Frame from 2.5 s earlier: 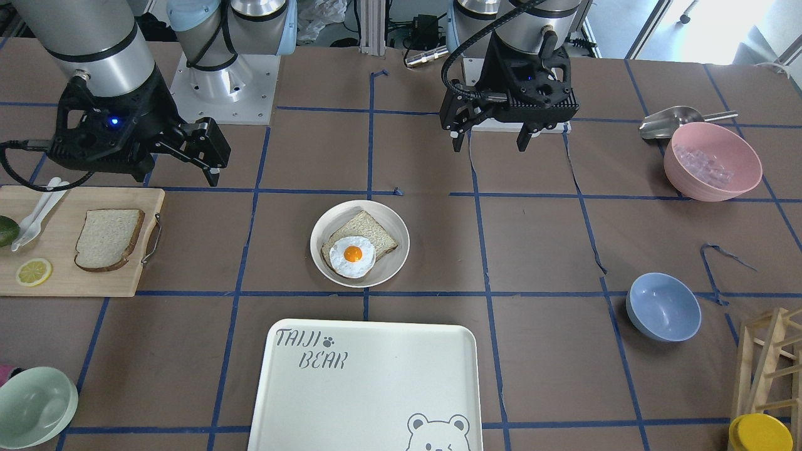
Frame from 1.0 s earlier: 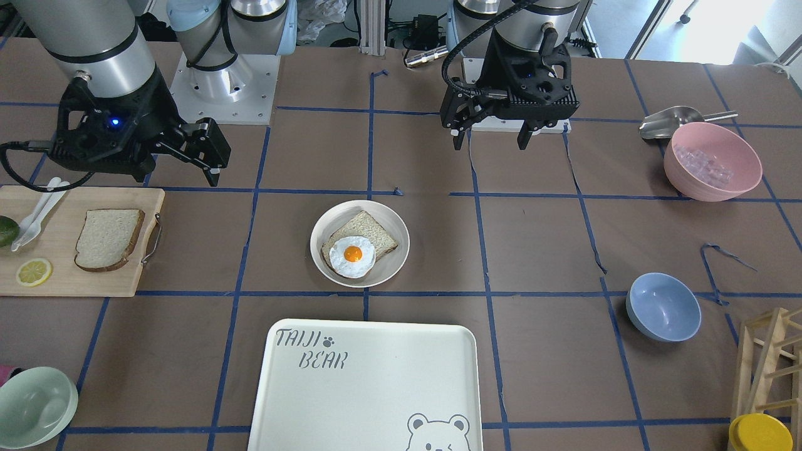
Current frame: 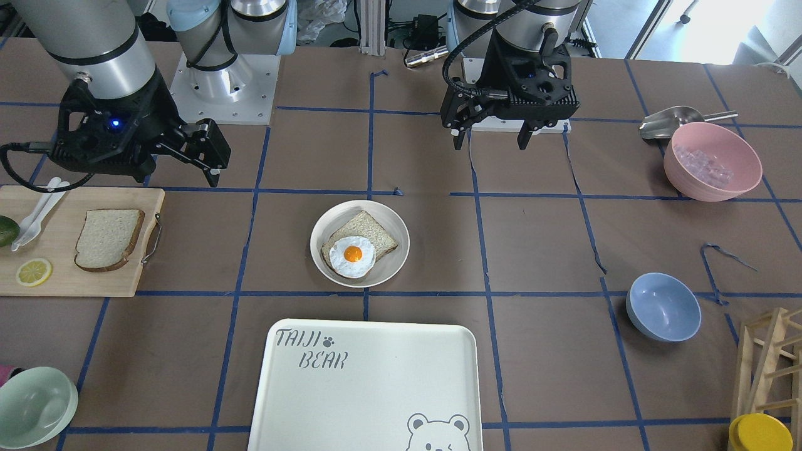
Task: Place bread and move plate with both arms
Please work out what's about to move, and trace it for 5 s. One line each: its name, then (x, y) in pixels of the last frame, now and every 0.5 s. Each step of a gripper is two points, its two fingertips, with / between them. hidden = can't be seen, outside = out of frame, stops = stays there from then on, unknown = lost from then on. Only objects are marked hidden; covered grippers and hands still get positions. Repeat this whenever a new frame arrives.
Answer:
robot's right gripper: (214, 181)/(148, 177) (213, 182)/(147, 178) (212, 184)/(147, 179) (205, 192)/(141, 186) (155, 220)/(99, 214) (152, 240)/(109, 232) (136, 247)/(105, 240) (129, 259)/(99, 251) (128, 260)/(102, 252) (122, 258)/(110, 254) (113, 257)/(111, 256)

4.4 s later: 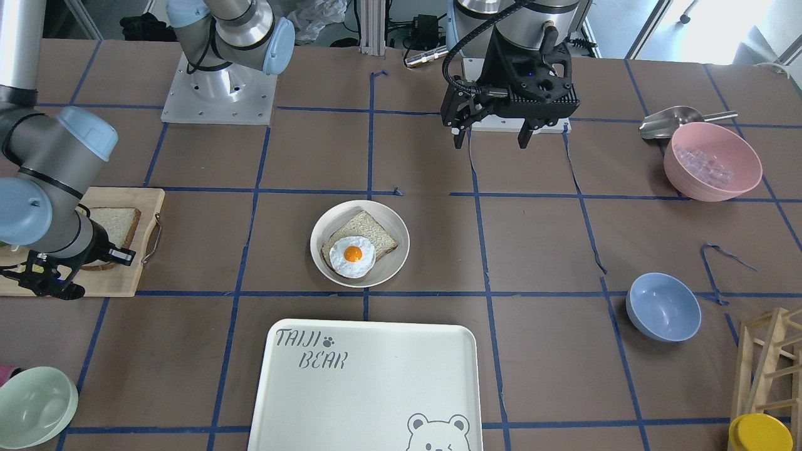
plain bread slice: (107, 238) (106, 239) (106, 241) (118, 238) (174, 225) (232, 225) (290, 228) (348, 230) (360, 239) (364, 249) (365, 249)
robot's right gripper: (123, 258)/(109, 254) (115, 257)/(113, 256) (103, 256)/(101, 255) (119, 244)/(117, 244) (169, 232)/(168, 231) (261, 219)/(259, 218) (323, 215)/(322, 214) (340, 235)/(339, 234) (352, 243)/(351, 241) (350, 269)/(334, 251) (321, 265)/(295, 245)

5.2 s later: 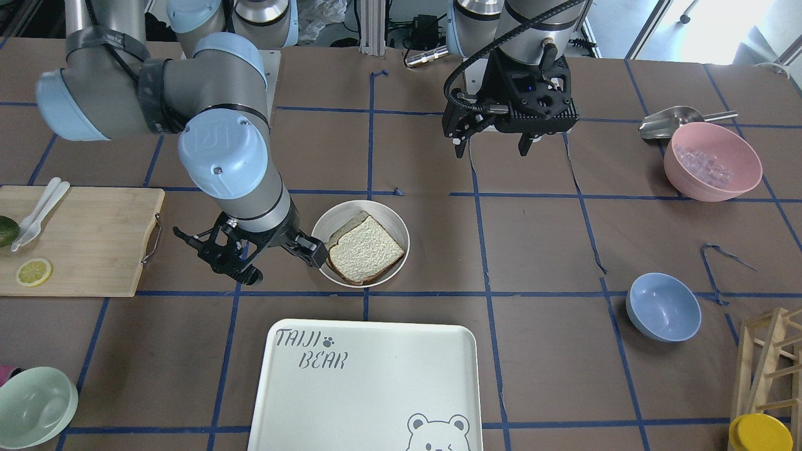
plain bread slice: (365, 249) (365, 249) (365, 249) (365, 249) (365, 249) (365, 250) (368, 259) (371, 271) (374, 304) (376, 336) (374, 358)
round white plate: (360, 243) (360, 243) (360, 243) (360, 243) (360, 243) (360, 243) (363, 251) (366, 261) (369, 293) (372, 325) (369, 345)
bread slice with egg topping: (360, 242) (360, 242) (360, 242) (360, 242) (360, 242) (360, 242) (363, 249) (366, 260) (368, 291) (371, 323) (367, 342)
robot's left gripper: (518, 150)/(461, 152) (502, 164)/(452, 176) (462, 186)/(425, 204) (435, 204)/(405, 222) (421, 214)/(394, 231) (412, 221)/(399, 229) (406, 227)/(403, 229) (408, 232)/(406, 233) (420, 247)/(418, 248) (424, 295)/(422, 296) (416, 347)/(414, 348)
robot's right gripper: (311, 259)/(274, 237) (264, 228)/(211, 218) (239, 179)/(179, 181) (235, 178)/(174, 181) (227, 180)/(164, 182) (211, 179)/(148, 179) (209, 180)/(145, 179) (208, 180)/(144, 180) (214, 174)/(151, 174) (213, 173)/(151, 172) (212, 167)/(150, 166)

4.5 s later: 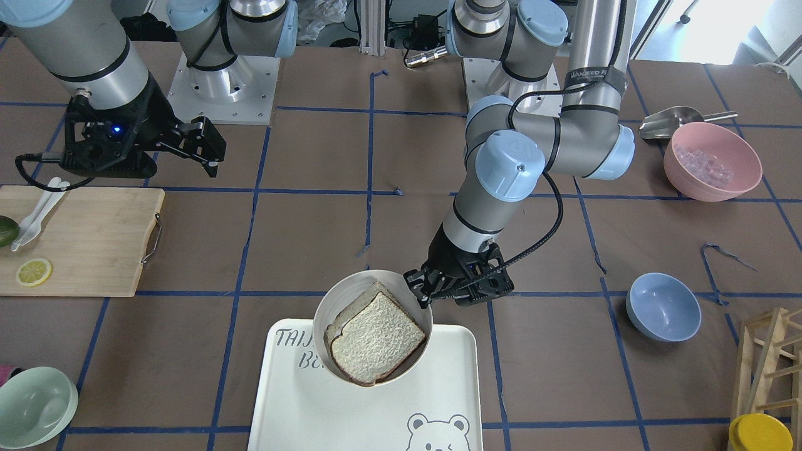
plain bread slice: (376, 338) (374, 359) (372, 380) (371, 396) stops
round white plate: (372, 327) (369, 347) (366, 366) (363, 381) stops
bread slice with egg topping: (371, 324) (367, 343) (364, 361) (361, 375) stops
robot's left gripper: (424, 299)/(422, 300) (416, 349)/(414, 349) (415, 356)/(412, 356) (436, 356)/(417, 363) (467, 330)/(422, 344) (481, 263)/(431, 277) (502, 183)/(446, 184) (526, 149)/(468, 145) (535, 152)/(476, 148) stops
robot's right gripper: (213, 172)/(152, 171) (212, 168)/(150, 167) (209, 167)/(146, 167) (210, 150)/(146, 150) (214, 149)/(150, 149) (212, 145)/(147, 146) (209, 144)/(143, 144) (203, 143)/(137, 143) stops

